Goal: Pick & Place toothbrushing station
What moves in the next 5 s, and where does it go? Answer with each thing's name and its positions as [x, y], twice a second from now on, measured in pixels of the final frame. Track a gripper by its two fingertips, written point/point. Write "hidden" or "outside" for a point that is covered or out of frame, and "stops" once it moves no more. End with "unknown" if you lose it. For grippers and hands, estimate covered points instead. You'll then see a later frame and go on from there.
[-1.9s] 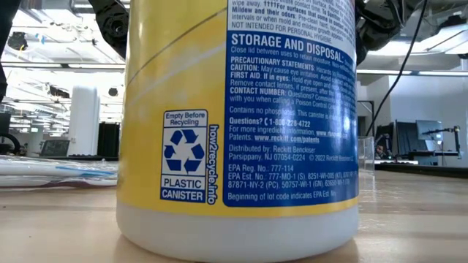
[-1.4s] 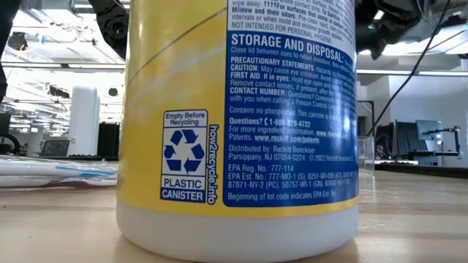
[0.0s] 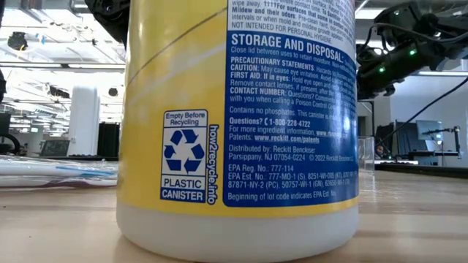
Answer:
robot's left gripper: [246, 83]/[253, 80] [246, 83]/[253, 80] [247, 83]/[253, 79] [247, 83]/[253, 79] [247, 83]/[253, 79] [247, 83]/[253, 79] [245, 87]/[251, 83] [210, 108]/[216, 104] [163, 107]/[168, 96] [103, 116]/[110, 106] [65, 121]/[72, 111]
robot's right gripper: [335, 100]/[339, 100] [339, 107]/[344, 107] [339, 116]/[343, 115] [340, 121]/[344, 121] [338, 127]/[343, 127] [338, 128]/[343, 128] [336, 118]/[338, 118] [319, 88]/[321, 89] [309, 74]/[310, 75] stops

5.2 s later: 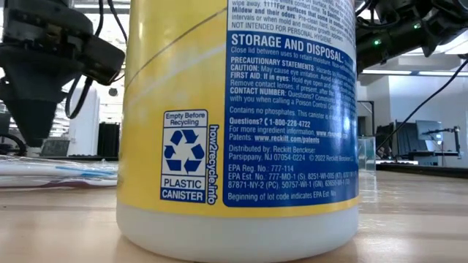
robot's left gripper: [52, 119]/[58, 109] [14, 138]/[19, 132] [17, 138]/[18, 136] [70, 103]/[71, 103] [160, 62]/[160, 61] [228, 41]/[228, 41] [254, 54]/[254, 54] [268, 57]/[268, 56] [276, 56]/[276, 56] stops
robot's right gripper: [307, 77]/[308, 78] [307, 77]/[307, 78] [307, 77]/[308, 78] [307, 77]/[308, 78] [301, 61]/[301, 63] [294, 48]/[294, 51] [287, 34]/[286, 37] [288, 30]/[286, 36] [287, 21]/[283, 32] [279, 25]/[277, 31] [270, 17]/[268, 24]

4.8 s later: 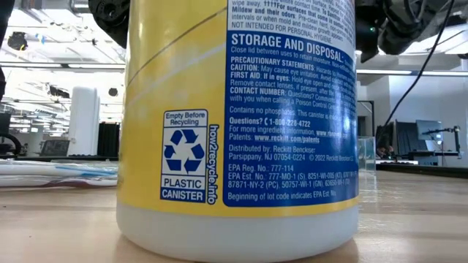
robot's left gripper: [276, 55]/[276, 55] [276, 55]/[276, 55] [276, 56]/[276, 55] [273, 51]/[276, 47] [246, 53]/[250, 46] [236, 48]/[240, 40] stops
robot's right gripper: [266, 23]/[264, 29] [275, 21]/[272, 27] [275, 19]/[273, 25] [278, 14]/[278, 15] [294, 21]/[294, 22] [319, 51]/[319, 51] [333, 66]/[333, 66] [333, 79]/[333, 79] [331, 92]/[331, 92] [330, 100]/[330, 100] [330, 110]/[331, 110]

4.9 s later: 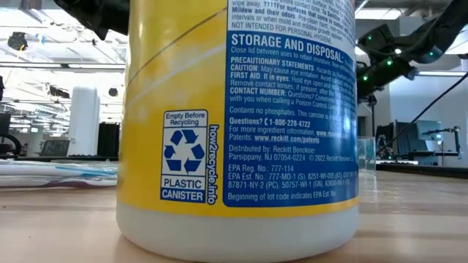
robot's left gripper: [236, 49]/[240, 41] [236, 48]/[240, 40] [236, 48]/[240, 41] [236, 48]/[240, 40] [236, 48]/[240, 40] [236, 48]/[240, 40] [236, 48]/[240, 40] [229, 65]/[233, 58] [198, 105]/[201, 101] [156, 132]/[159, 130] [137, 146]/[139, 145]
robot's right gripper: [328, 107]/[328, 107] [334, 116]/[334, 116] [336, 119]/[337, 119] [335, 119]/[336, 119] [330, 115]/[334, 117] [328, 108]/[334, 110] [328, 85]/[334, 88] [324, 55]/[326, 61] [316, 50]/[314, 57] [312, 55]/[309, 61] [310, 55]/[307, 62]

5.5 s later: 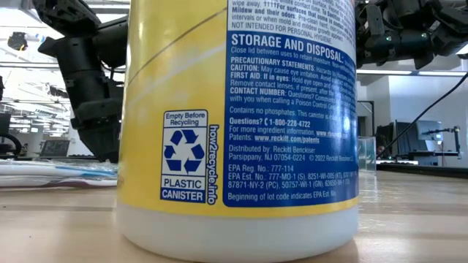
green toothbrush in clear wrapper: [108, 165] [108, 165] [115, 158] hidden hidden hidden hidden hidden hidden hidden hidden
robot's left gripper: [121, 156]/[124, 156] [123, 156]/[124, 156] [136, 149]/[137, 149] [184, 82]/[184, 81] [221, 31]/[222, 31] [235, 26]/[235, 25] [239, 21]/[239, 20] [240, 21]/[241, 21] [241, 23]/[242, 22] [242, 21]/[242, 20] [255, 24]/[255, 23]
robot's right gripper: [309, 53]/[307, 60] [309, 53]/[307, 60] [309, 54]/[307, 61] [309, 51]/[306, 58] [298, 38]/[295, 45] [280, 28]/[277, 35] [257, 21]/[255, 29] [254, 14]/[252, 22] [254, 9]/[252, 18] stops

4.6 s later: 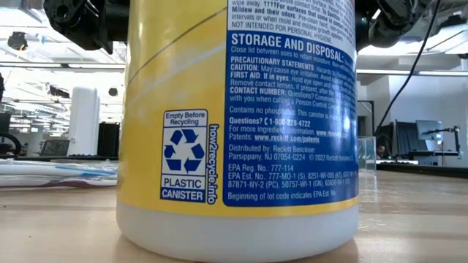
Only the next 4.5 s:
robot's left gripper: [242, 21]/[242, 20] [257, 22]/[257, 21] [256, 20]/[257, 19] [253, 25]/[256, 18] [238, 34]/[243, 26] [237, 40]/[241, 33] stops
robot's right gripper: [255, 7]/[252, 16] [254, 9]/[252, 18] [253, 13]/[253, 14] [253, 14]/[253, 14] [260, 19]/[260, 19] [291, 26]/[291, 26] [321, 51]/[321, 51] [345, 66]/[345, 66] [347, 84]/[347, 84] [349, 101]/[349, 101]

